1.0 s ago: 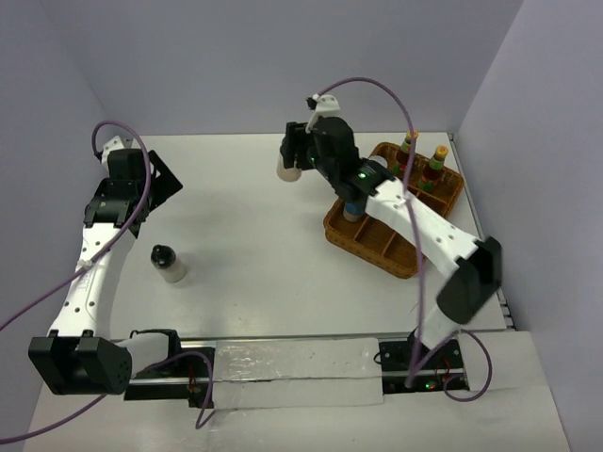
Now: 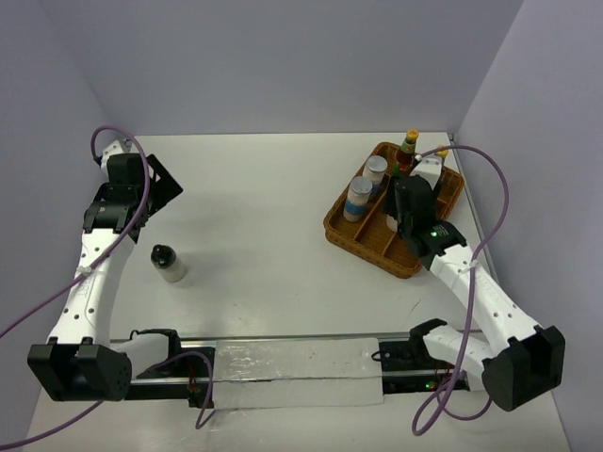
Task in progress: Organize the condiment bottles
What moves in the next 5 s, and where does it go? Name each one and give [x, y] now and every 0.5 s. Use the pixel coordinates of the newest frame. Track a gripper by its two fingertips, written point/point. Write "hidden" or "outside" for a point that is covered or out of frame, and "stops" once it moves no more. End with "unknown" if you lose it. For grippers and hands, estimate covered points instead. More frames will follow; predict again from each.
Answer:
black-capped white shaker: [168, 264] [168, 264] [168, 264] [168, 264] [168, 264] [168, 264] [168, 264] [168, 264] [170, 264] [209, 240] [269, 240]
robot's left gripper: [146, 207]/[174, 186] [147, 208]/[176, 188] [149, 210]/[178, 190] [149, 210]/[178, 190] [148, 211]/[176, 190] [129, 236]/[159, 213] [146, 262]/[172, 239] [151, 264]/[175, 242] [153, 263]/[170, 246] [182, 229]/[204, 218] [258, 236]/[280, 233]
robot's right gripper: [392, 196]/[417, 201] [386, 189]/[409, 195] [384, 192]/[406, 197] [381, 195]/[410, 202] [386, 153]/[421, 163] [292, 184]/[324, 176] [292, 186]/[324, 178] [292, 187]/[324, 179] [293, 191]/[325, 182] [301, 187]/[335, 180] [361, 196]/[395, 196]

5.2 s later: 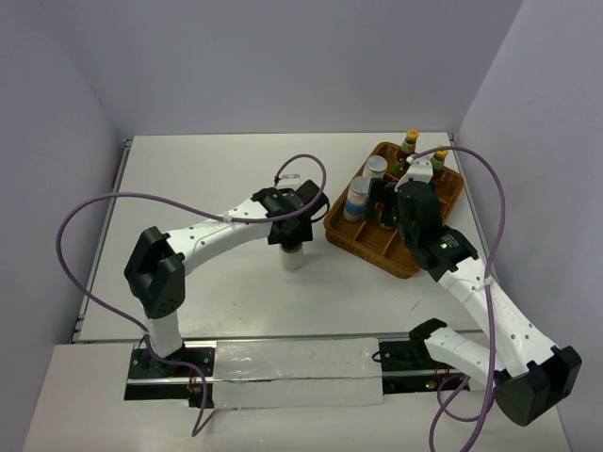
black-capped white shaker: [291, 250] [300, 252] [301, 252] [301, 252] [301, 252] [301, 252] [308, 250] [376, 231] [421, 231] [422, 224] [417, 230]
robot's left gripper: [279, 239]/[301, 237] [289, 243]/[315, 241] [266, 205]/[299, 198] [197, 195]/[228, 177] [200, 199]/[230, 182] [200, 201]/[231, 185] stops
robot's right gripper: [367, 200]/[402, 202] [373, 201]/[409, 204] [361, 210]/[393, 208] [302, 250]/[331, 236] [292, 257]/[320, 242] [288, 252]/[312, 240] [298, 247]/[318, 237] [379, 230]/[404, 229] [416, 218]/[440, 225] [416, 214]/[438, 221] [406, 217]/[437, 227]

